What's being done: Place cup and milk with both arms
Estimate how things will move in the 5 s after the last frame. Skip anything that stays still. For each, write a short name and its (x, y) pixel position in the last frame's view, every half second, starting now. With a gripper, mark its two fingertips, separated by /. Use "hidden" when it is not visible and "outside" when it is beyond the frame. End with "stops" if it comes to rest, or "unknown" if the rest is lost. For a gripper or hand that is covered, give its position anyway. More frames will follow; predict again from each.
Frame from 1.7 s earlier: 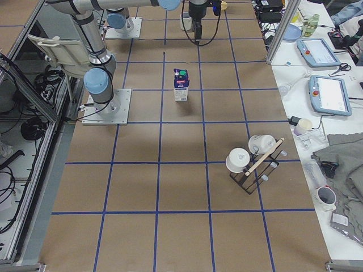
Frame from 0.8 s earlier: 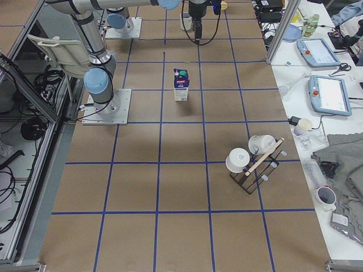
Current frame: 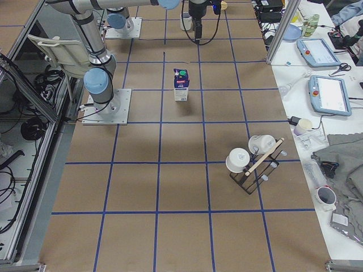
robot's left gripper: outside outside outside outside outside outside outside/(190, 1) outside/(190, 1) outside/(189, 5) (181, 7)/(186, 12) (182, 9)/(186, 14)

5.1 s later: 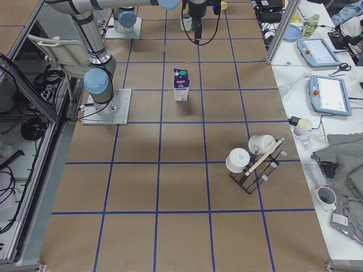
blue and white milk carton: (181, 85) (181, 85) (181, 85) (181, 85) (181, 85) (181, 85) (181, 85) (181, 85) (181, 85) (189, 81) (202, 76)
white cup: (186, 22) (187, 21) (189, 20) (192, 19) (204, 14) (210, 24) (210, 35) (209, 45) (207, 54) hidden hidden
robot's left gripper: (182, 9)/(187, 14) (182, 11)/(187, 15) (183, 15)/(184, 16) (186, 13)/(187, 13) (198, 7)/(199, 7) (205, 16)/(205, 16) (206, 30)/(207, 30) (204, 39)/(205, 40) (202, 46)/(202, 47) (201, 43)/(206, 47) (207, 20)/(213, 27)
robot's right gripper: (195, 32)/(197, 43) (195, 32)/(197, 44) (195, 32)/(197, 44) (195, 32)/(197, 44) (195, 32)/(197, 44) (195, 32)/(197, 44) (193, 37)/(195, 48) (186, 63)/(187, 74) (182, 72)/(183, 82) (181, 76)/(182, 80) (195, 67)/(196, 71)

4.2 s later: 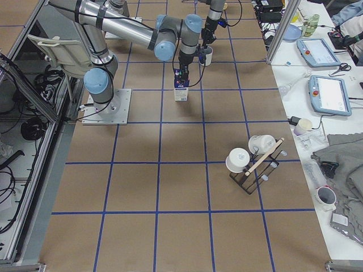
blue and white milk carton: (181, 85) (193, 79) (206, 73) (212, 66) (210, 64) (208, 62) stops
robot's left gripper: (202, 47)/(203, 48) (202, 38)/(208, 43) (208, 10)/(213, 17) outside outside outside outside outside outside stops
robot's right gripper: (181, 74)/(182, 82) (183, 74)/(184, 79) (204, 62)/(205, 66) (209, 51)/(210, 54) (206, 48)/(207, 52) (206, 51)/(207, 54) (208, 42)/(210, 51) (206, 26)/(207, 37) (191, 30)/(193, 42) (190, 31)/(192, 42) (195, 31)/(196, 42)

